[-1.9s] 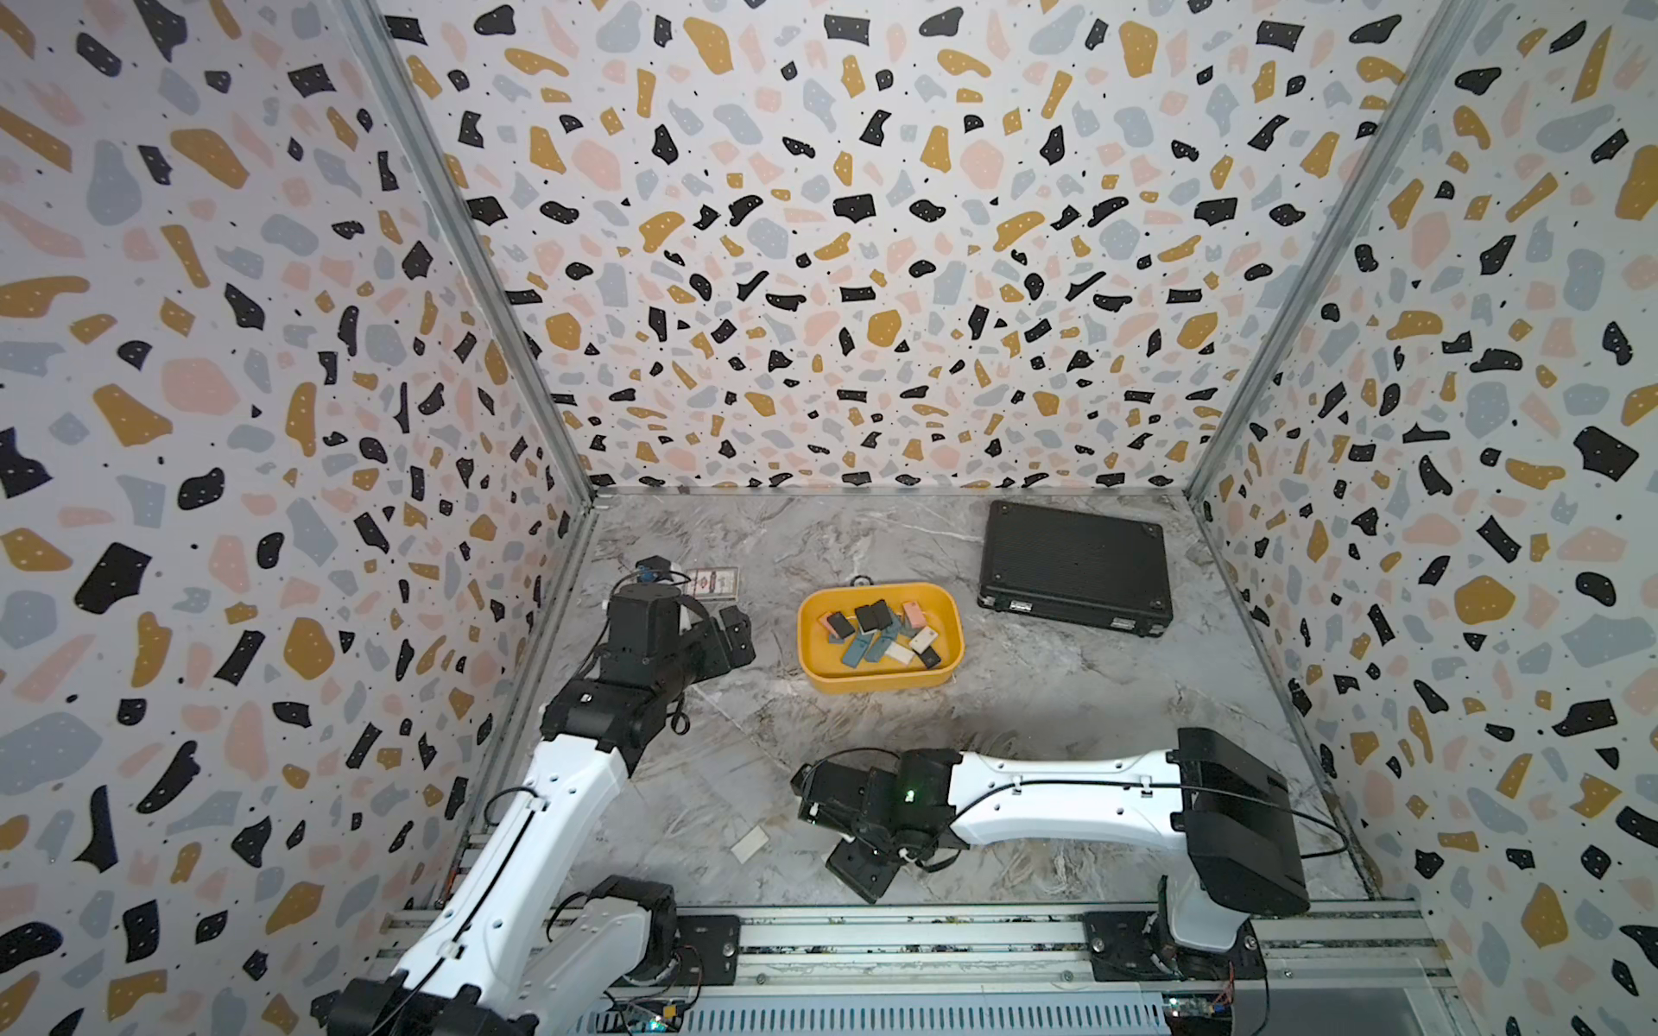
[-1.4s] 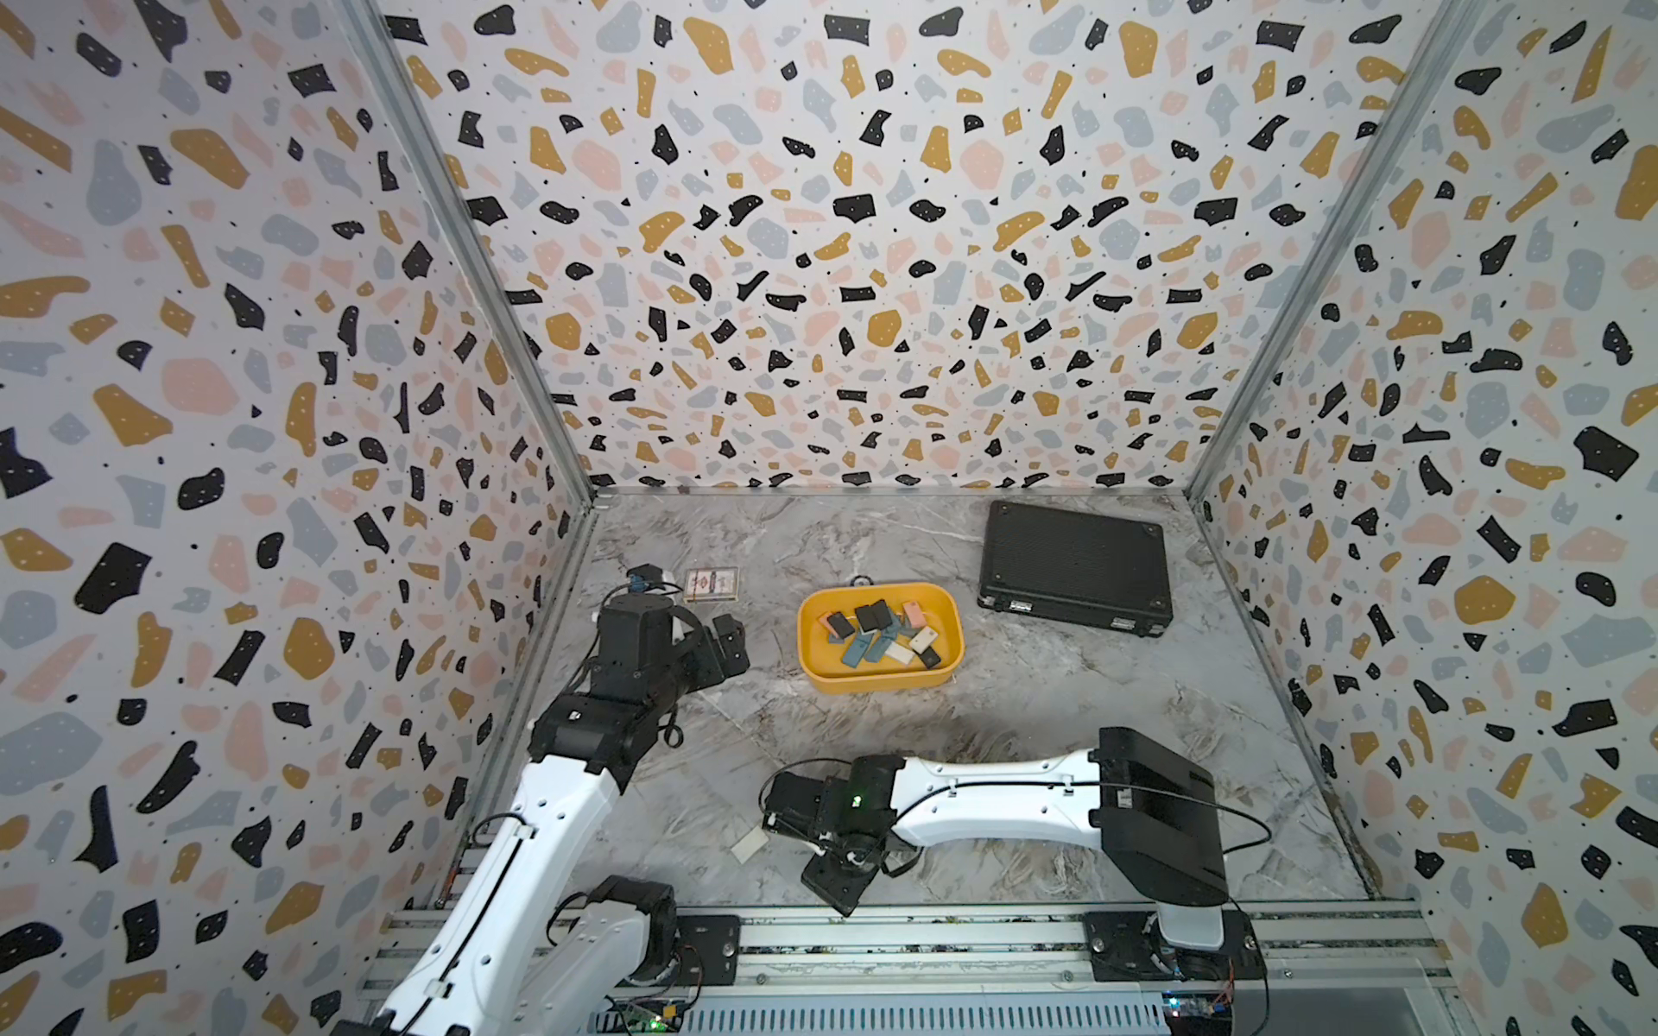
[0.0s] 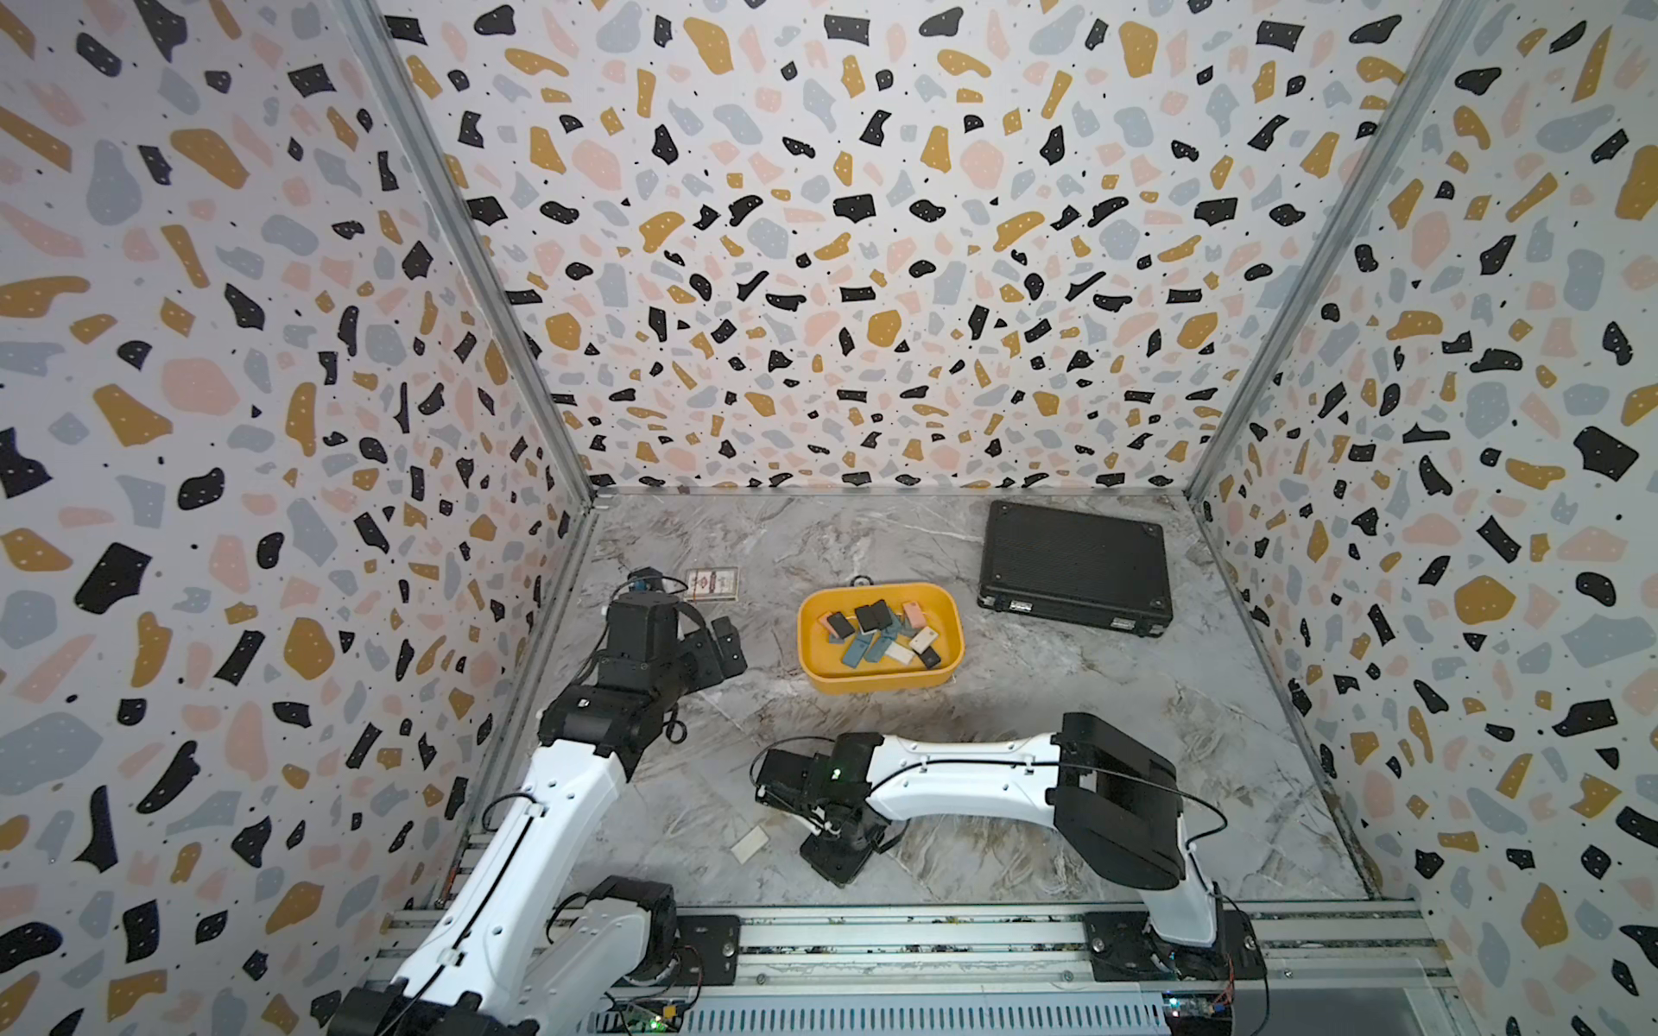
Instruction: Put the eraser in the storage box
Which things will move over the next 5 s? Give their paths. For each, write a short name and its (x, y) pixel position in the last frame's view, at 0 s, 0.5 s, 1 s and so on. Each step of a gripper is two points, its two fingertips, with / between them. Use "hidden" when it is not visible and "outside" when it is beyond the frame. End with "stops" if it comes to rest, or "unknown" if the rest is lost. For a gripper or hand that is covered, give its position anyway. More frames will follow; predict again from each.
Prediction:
left gripper: (632, 575)/(658, 575) (644, 575)/(670, 575) (655, 568)/(681, 568) (660, 562)/(686, 562) (662, 562)/(688, 562) (663, 562)/(689, 562) (676, 602)/(701, 603) (711, 706)/(739, 710) (738, 805)/(769, 811) (734, 832)/(763, 840) (736, 834)/(761, 843)
right gripper: (824, 855)/(842, 844) (850, 645)/(868, 637) (874, 605)/(892, 597) (897, 606)/(915, 598) (901, 610)/(919, 602) (901, 611)/(924, 603) (917, 549)/(937, 537) (940, 518)/(958, 503) (954, 549)/(975, 536) stops

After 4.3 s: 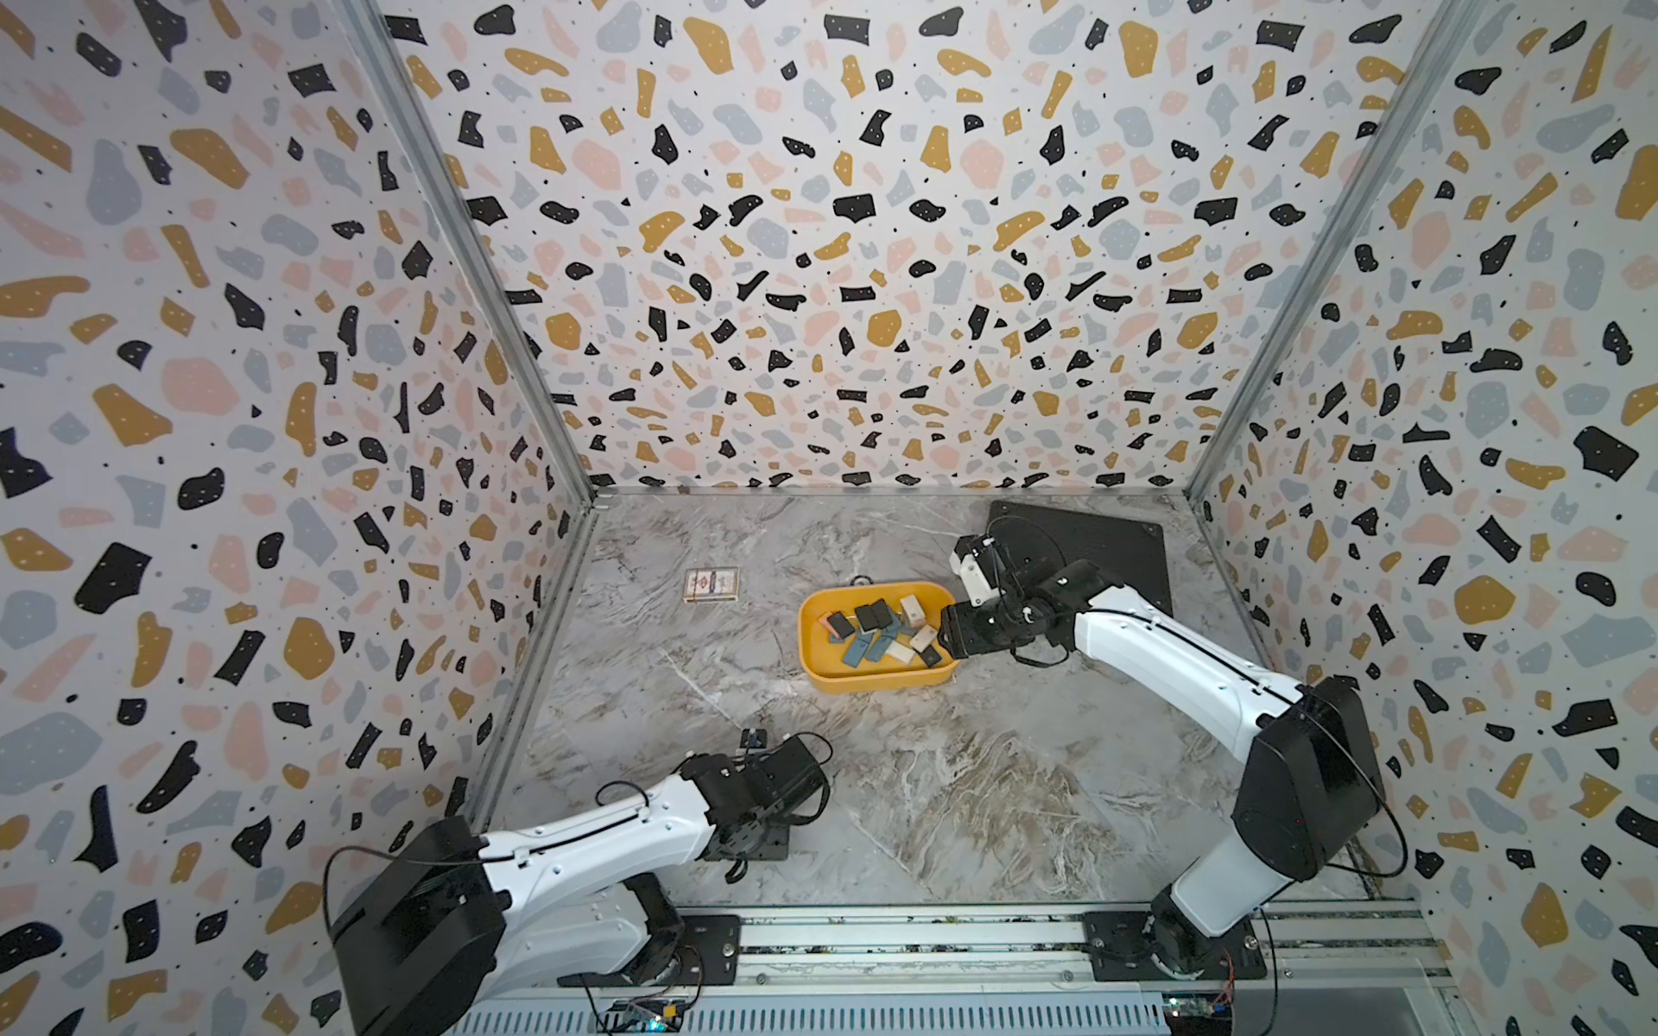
left gripper: (733, 831)/(764, 839) (735, 834)/(762, 842) (737, 836)/(760, 846) (759, 795)/(778, 805) (792, 727)/(811, 735) (827, 657)/(846, 662) (851, 623)/(869, 624) (860, 617)/(879, 617) (860, 619)/(881, 619) (858, 619)/(883, 619) (801, 524)/(827, 526)
right gripper: (956, 554)/(977, 541) (956, 554)/(977, 541) (956, 554)/(977, 541) (977, 557)/(998, 544) (1012, 560)/(1035, 550) (1043, 559)/(1068, 552) (1057, 557)/(1083, 552) (1059, 557)/(1085, 552) (1057, 557)/(1083, 552) (1057, 557)/(1083, 552) (1074, 549)/(1100, 544)

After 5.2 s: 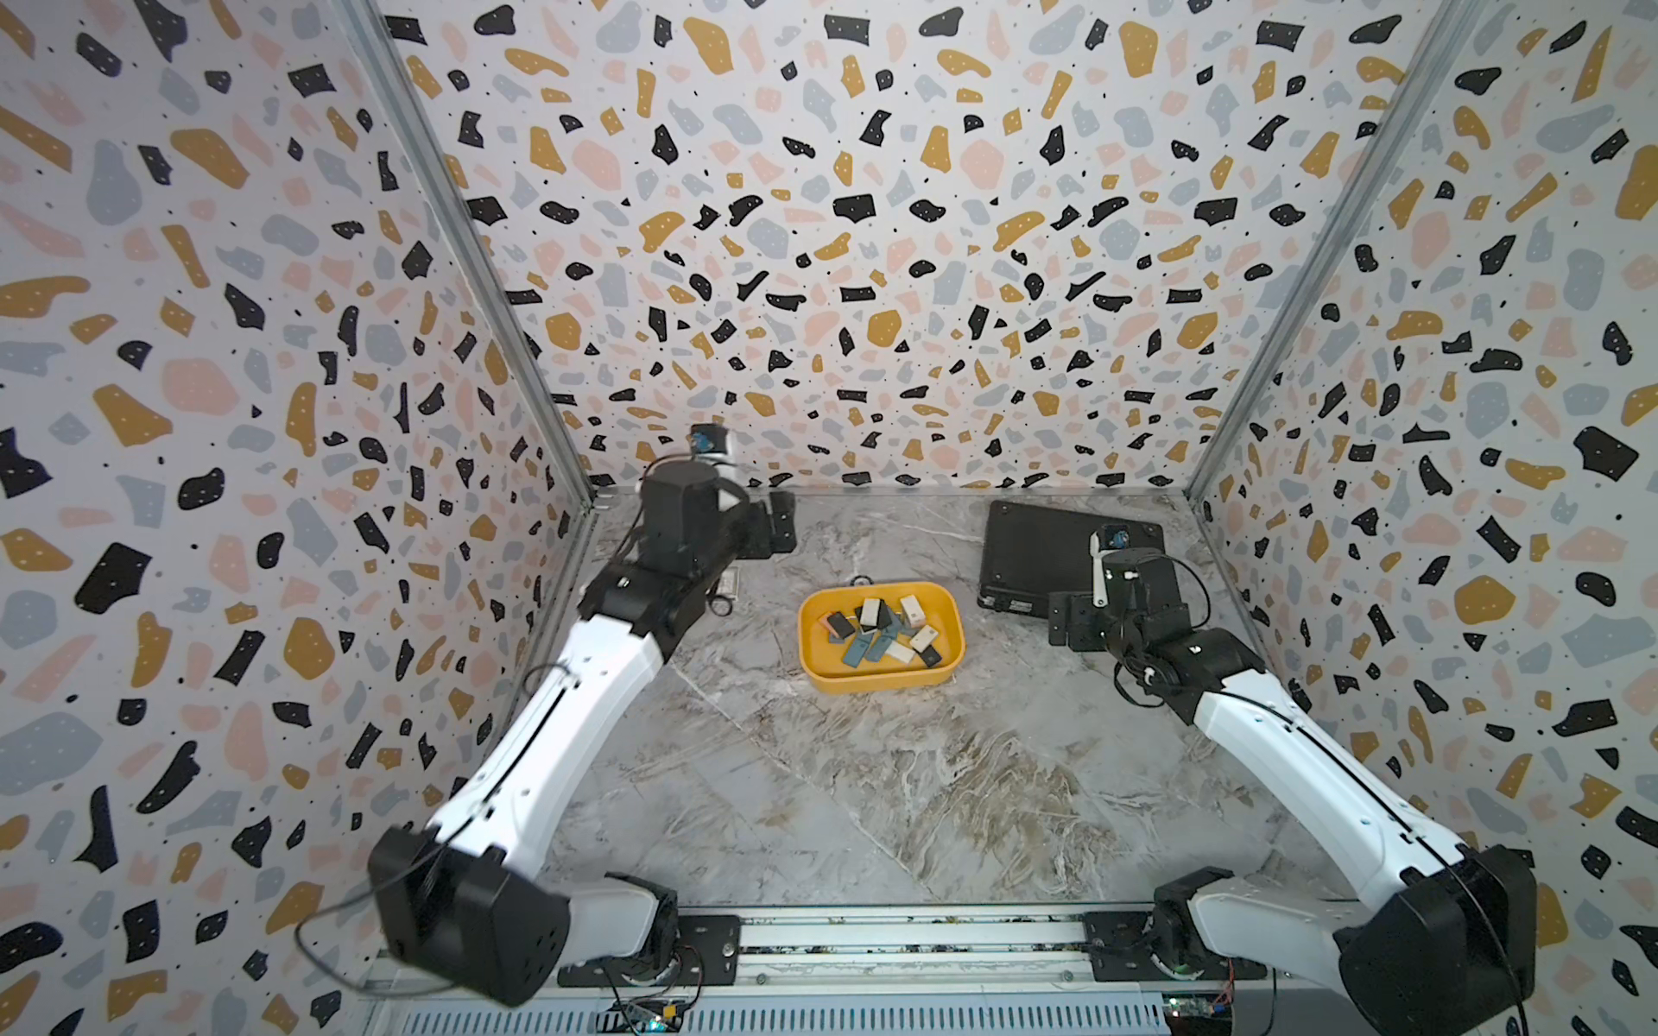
left gripper: (694, 435)/(723, 435) (650, 562)/(676, 562) (642, 565)/(671, 565) (641, 582)/(668, 580) (636, 613)/(664, 610) (659, 612)/(685, 611) stops
right gripper: (1098, 534)/(1127, 531) (1140, 570)/(1166, 572) (1145, 603)/(1171, 606) (1142, 607)/(1168, 608) (1140, 609)/(1166, 609) (1140, 609)/(1166, 609) (1140, 609)/(1166, 609) (1141, 610)/(1167, 611) stops

